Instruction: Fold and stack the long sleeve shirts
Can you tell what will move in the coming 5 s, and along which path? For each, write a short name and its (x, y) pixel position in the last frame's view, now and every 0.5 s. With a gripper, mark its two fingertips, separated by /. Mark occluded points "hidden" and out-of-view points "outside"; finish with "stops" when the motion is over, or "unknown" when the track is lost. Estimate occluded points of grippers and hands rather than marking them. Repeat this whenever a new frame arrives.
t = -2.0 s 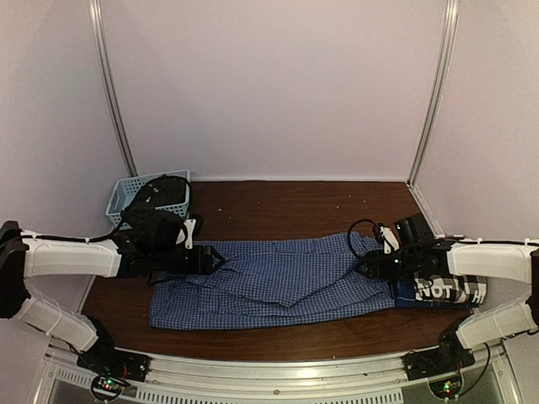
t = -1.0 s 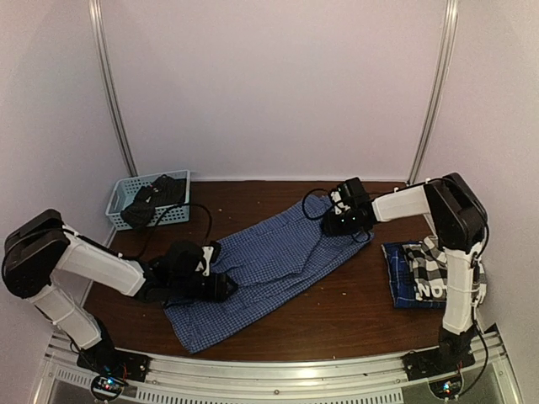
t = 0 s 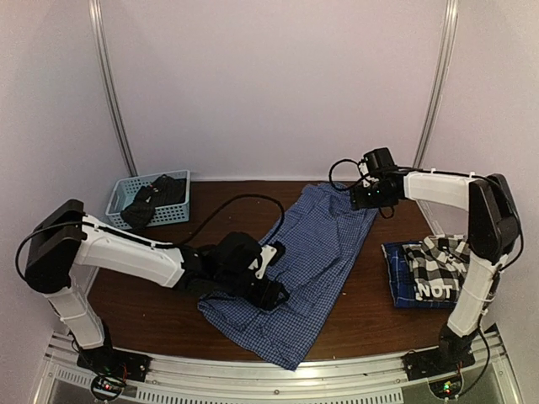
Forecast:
blue checked button-up shirt: (299, 274) (299, 274) (299, 272) (304, 265) (307, 262) (307, 262) (307, 262) (307, 262) (307, 262) (306, 264) (305, 267)
robot's left gripper: (270, 287)/(288, 298) (250, 286)/(269, 297) (254, 300)/(268, 309) (277, 297)/(290, 306) (263, 262)/(285, 280) (218, 228)/(250, 244) (227, 245)/(251, 272) (244, 301)/(259, 332) (241, 309)/(253, 338) (247, 313)/(256, 336) (254, 324)/(257, 331)
robot's right gripper: (352, 202)/(372, 200) (337, 238)/(357, 237) (332, 238)/(350, 237) (327, 220)/(344, 218) (343, 212)/(369, 208) (358, 196)/(389, 194) (336, 268)/(364, 258) (329, 322)/(353, 305) (326, 335)/(352, 313) (329, 342)/(349, 323) (336, 340)/(348, 330)

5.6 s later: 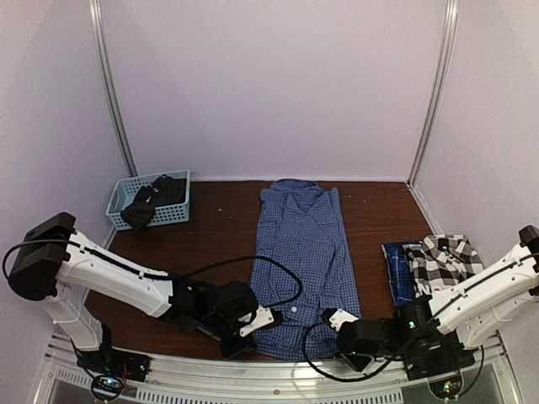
blue checked button-up shirt: (304, 270) (296, 273) (293, 260) (292, 249) (291, 247) (291, 247) (291, 247) (291, 248) (292, 258) (297, 272) (300, 280)
robot's left gripper: (254, 348)/(254, 349) (241, 362)/(242, 363) (244, 282)/(244, 283) (253, 250)/(253, 250) (239, 247)/(251, 252) (218, 227)/(243, 234) (216, 233)/(237, 238) (215, 251)/(232, 258) (231, 283)/(245, 306) (245, 314)/(251, 350) (247, 312)/(250, 335)
robot's right gripper: (342, 349)/(342, 349) (339, 363)/(339, 363) (341, 268)/(341, 268) (334, 241)/(334, 241) (330, 225)/(342, 220) (330, 248)/(350, 237) (320, 302)/(338, 283) (320, 303)/(331, 291) (326, 313)/(327, 312) (325, 336)/(326, 334) (329, 345)/(329, 344)

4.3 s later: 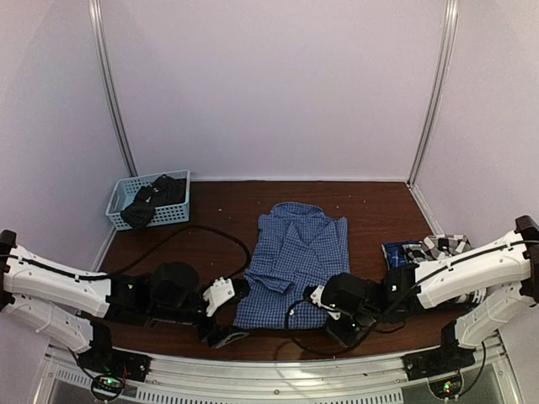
blue checked button-up shirt: (296, 268) (299, 276) (301, 285) (298, 294) (296, 293) (292, 296) (290, 299) (289, 302) (290, 299) (291, 295) (289, 293)
robot's left gripper: (239, 302)/(249, 334) (244, 312)/(249, 346) (254, 325)/(254, 327) (256, 346)/(256, 347) (254, 338)/(254, 339) (252, 341)/(252, 342) (242, 356)/(242, 357) (245, 318)/(245, 318) (249, 297)/(249, 298) (250, 289)/(250, 289) (248, 287)/(248, 287)
robot's right gripper: (327, 329)/(328, 327) (327, 342)/(328, 341) (332, 351)/(332, 350) (335, 361)/(346, 345) (328, 375)/(344, 348) (332, 361)/(341, 347) (336, 368)/(337, 366) (338, 326)/(342, 321) (337, 293)/(343, 288) (331, 288)/(342, 279) (326, 291)/(336, 285)

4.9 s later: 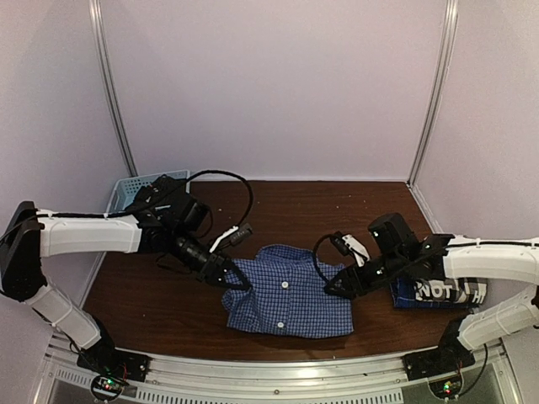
blue checked button-up shirt: (289, 294) (288, 291) (291, 281) (291, 279) (289, 277) (288, 276) (288, 276) (286, 278) (277, 282) (273, 284) (273, 284)
robot's left gripper: (248, 287)/(248, 287) (247, 285)/(247, 285) (250, 261)/(251, 261) (255, 256)/(257, 255) (243, 256)/(251, 254) (222, 244)/(232, 244) (246, 277)/(255, 279) (241, 282)/(251, 284) (231, 262)/(242, 264) (211, 259)/(223, 260) (217, 298)/(227, 298)
robot's right gripper: (325, 290)/(336, 283) (334, 283)/(334, 283) (341, 257)/(341, 257) (334, 261)/(335, 261) (338, 253)/(344, 253) (335, 244)/(354, 241) (308, 243)/(325, 240) (310, 258)/(319, 256) (319, 294)/(332, 290) (301, 252)/(321, 250) (290, 259)/(308, 257)

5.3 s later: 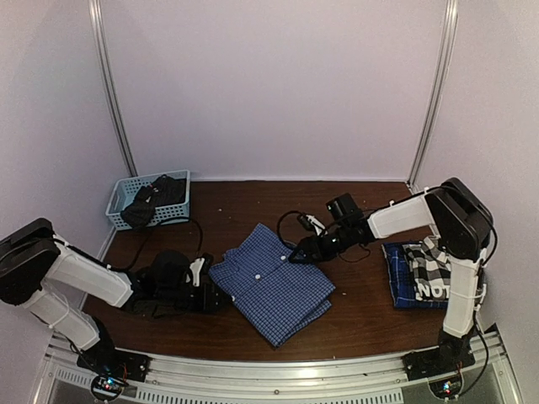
blue checked button-up shirt: (273, 284) (312, 262) (351, 239) (363, 236) (324, 263) (282, 279) (282, 279) (278, 280) (261, 284) (237, 287) (226, 288)
robot's left gripper: (222, 300)/(232, 300) (230, 298)/(239, 298) (212, 283)/(228, 283) (187, 253)/(210, 254) (167, 254)/(192, 255) (152, 251)/(179, 251) (174, 268)/(199, 268) (207, 277)/(227, 275) (184, 246)/(208, 243) (162, 241)/(189, 240) (175, 271)/(197, 268)
robot's right gripper: (290, 261)/(302, 260) (285, 271)/(290, 272) (320, 247)/(321, 247) (379, 199)/(382, 198) (283, 255)/(287, 252) (233, 307)/(257, 289) (288, 259)/(318, 251) (308, 279)/(332, 276) (265, 327)/(290, 317) (230, 330)/(253, 314) (265, 265)/(289, 259)

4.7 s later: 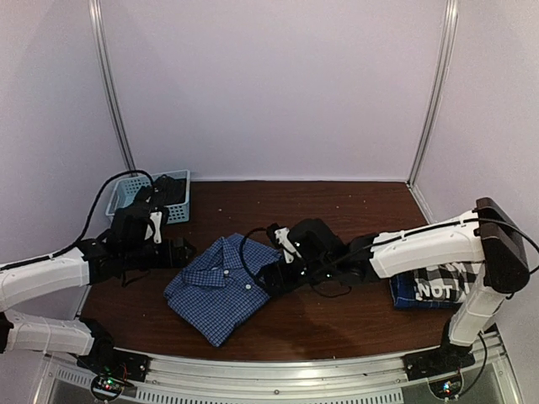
blue checked button-up shirt: (226, 288) (227, 288) (236, 287) (244, 282) (247, 278) stops
black and white plaid shirt with lettering: (446, 269) (446, 269) (446, 269) (446, 269) (446, 269) (446, 269) (434, 267) (405, 256) (380, 245) stops
folded navy plaid shirt: (428, 276) (428, 276) (428, 276) (428, 276) (428, 276) (428, 276) (418, 272) (392, 262) (366, 253) stops
robot's left gripper: (171, 252)/(196, 250) (173, 280)/(191, 275) (176, 300)/(188, 297) (191, 275)/(203, 275) (193, 246)/(214, 249) (186, 216)/(210, 218) (188, 233)/(211, 235) (185, 245)/(208, 248) (182, 266)/(206, 267) (183, 264)/(207, 262) (189, 272)/(207, 266)
robot's right gripper: (255, 282)/(281, 272) (267, 271)/(285, 266) (295, 287)/(300, 286) (296, 307)/(307, 305) (314, 269)/(339, 268) (403, 238)/(427, 249) (393, 270)/(415, 277) (336, 252)/(357, 256) (318, 249)/(344, 251) (293, 269)/(320, 268) (280, 269)/(303, 269)

